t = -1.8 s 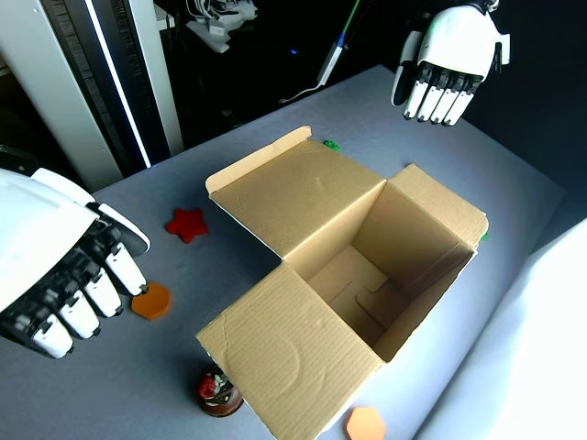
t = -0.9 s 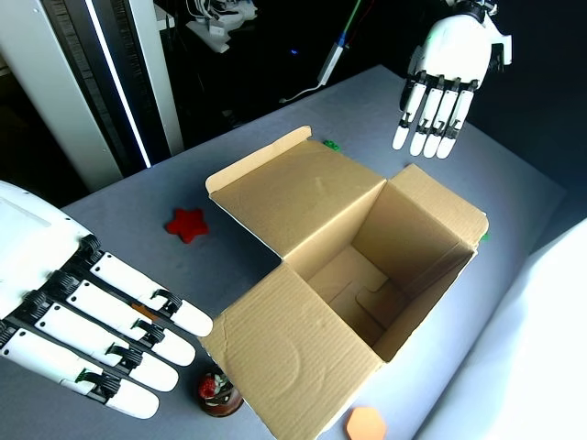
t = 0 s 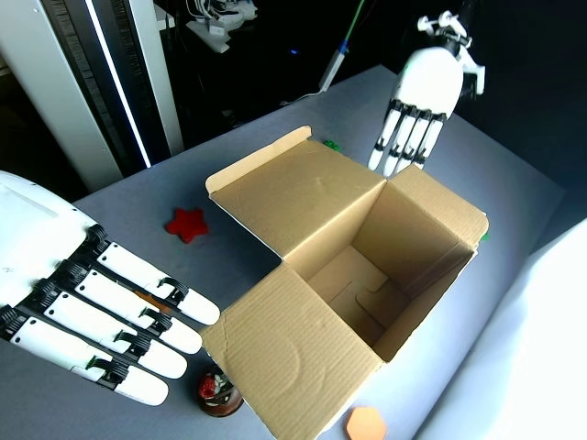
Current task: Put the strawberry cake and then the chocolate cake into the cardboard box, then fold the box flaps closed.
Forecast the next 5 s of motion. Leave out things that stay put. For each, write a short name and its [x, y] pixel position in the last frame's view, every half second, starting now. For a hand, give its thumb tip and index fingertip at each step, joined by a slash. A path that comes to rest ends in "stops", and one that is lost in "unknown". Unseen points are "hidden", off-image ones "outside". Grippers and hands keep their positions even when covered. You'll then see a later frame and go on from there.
right hand: [389, 131]/[371, 167] [397, 151]/[384, 187] [405, 171]/[397, 207] [404, 181]/[398, 222] [404, 191]/[398, 230] [408, 196]/[403, 229] [411, 201]/[407, 227] [412, 201]/[407, 223] [420, 187]/[416, 208] [435, 165]/[431, 185] [447, 149]/[441, 168]

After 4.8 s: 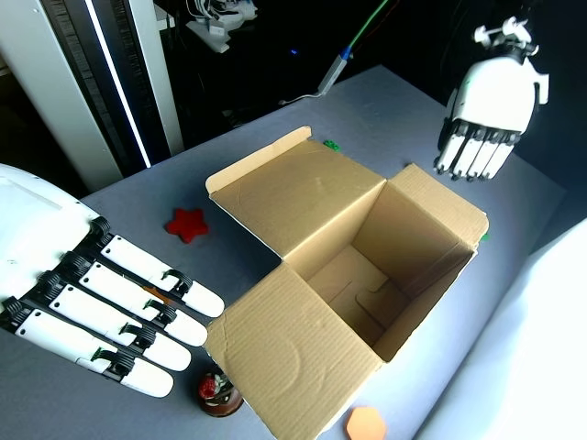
white and pink strawberry cake: hidden hidden hidden hidden [418, 205] [400, 237] [378, 277] [357, 293] [338, 288] [331, 285] [331, 285]
left hand: [122, 271]/[219, 310] [123, 270]/[221, 308] [124, 269]/[222, 307] [123, 270]/[222, 308] [123, 270]/[221, 309] [115, 297]/[202, 357] [106, 331]/[179, 416] [137, 343]/[216, 438] [191, 352]/[267, 438] [210, 360]/[275, 434] [208, 361]/[267, 424]
right hand: [444, 152]/[440, 171] [451, 145]/[443, 164] [458, 137]/[446, 157] [424, 166]/[406, 190] [390, 194]/[367, 223] [386, 186]/[374, 237] [389, 169]/[394, 246] [401, 139]/[421, 217] [408, 120]/[431, 183] [400, 121]/[422, 176] [388, 127]/[411, 179]

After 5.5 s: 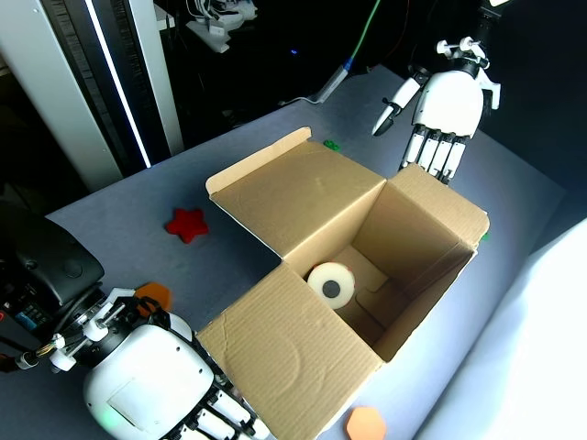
chocolate cake: [220, 391] [204, 397] [194, 404] [201, 419] hidden hidden hidden [335, 277] [354, 323] stops
left hand: [206, 362]/[259, 414] [194, 371]/[232, 420] [184, 380]/[212, 428] [214, 363]/[247, 408] [326, 244]/[365, 266] [341, 232]/[376, 250] [343, 242]/[373, 257] [353, 228]/[416, 224] [367, 211]/[438, 214] [254, 279]/[333, 402] [217, 312]/[290, 438]
right hand: [376, 133]/[400, 182] [376, 136]/[401, 184] [375, 140]/[403, 186] [375, 142]/[404, 187] [374, 144]/[403, 188] [375, 143]/[404, 188] [376, 144]/[405, 188] [386, 152]/[420, 193] [393, 156]/[434, 195] [400, 152]/[448, 188] [390, 152]/[434, 196]

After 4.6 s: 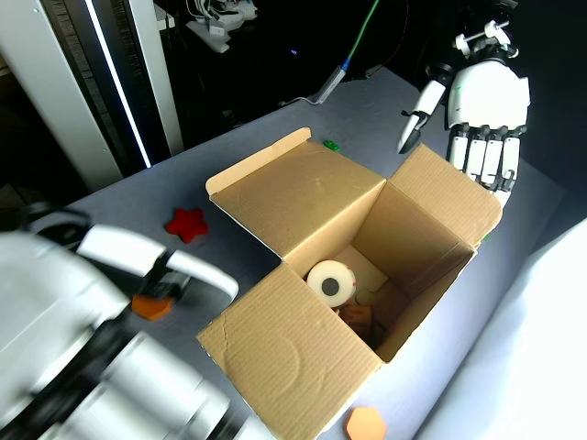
cardboard box: [345, 275] [342, 276] [340, 277] [343, 269] [347, 259] [349, 255] [349, 255] [349, 255] [348, 254] [345, 243] [367, 254]
left hand: [231, 292]/[312, 438] [214, 317]/[285, 438] [196, 342]/[258, 438] [214, 292]/[275, 372] [241, 224]/[303, 286] [250, 198]/[312, 253] [247, 201]/[309, 256] [228, 206]/[285, 280] [156, 253]/[191, 389] [179, 233]/[221, 358] [172, 245]/[201, 401]
right hand: [402, 151]/[451, 187] [387, 152]/[430, 199] [372, 152]/[409, 210] [367, 152]/[399, 212] [366, 152]/[393, 212] [376, 149]/[403, 206] [395, 144]/[423, 197] [351, 137]/[365, 181] [318, 132]/[332, 164] [287, 104]/[305, 140] [312, 97]/[320, 150]

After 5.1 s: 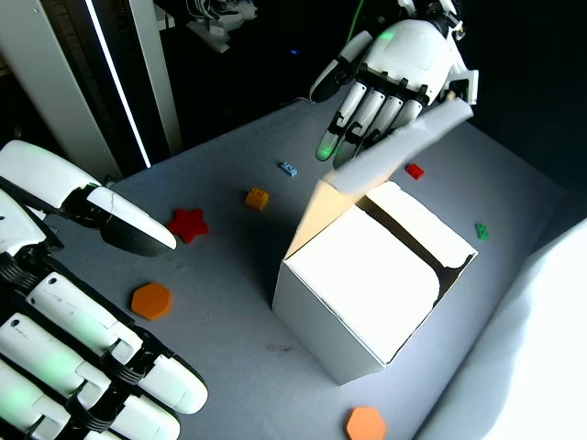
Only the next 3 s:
cardboard box: [370, 257] [373, 283] stops
left hand: [172, 245]/[201, 401] [174, 243]/[205, 395] [176, 242]/[208, 392] [179, 241]/[212, 388] [186, 235]/[199, 337] [189, 230]/[187, 282] [187, 231]/[184, 269]
right hand: [315, 100]/[322, 157] [332, 146]/[346, 219] [329, 161]/[338, 233] [353, 142]/[371, 210] [372, 111]/[395, 163] [362, 90]/[379, 118] [374, 80]/[388, 98]

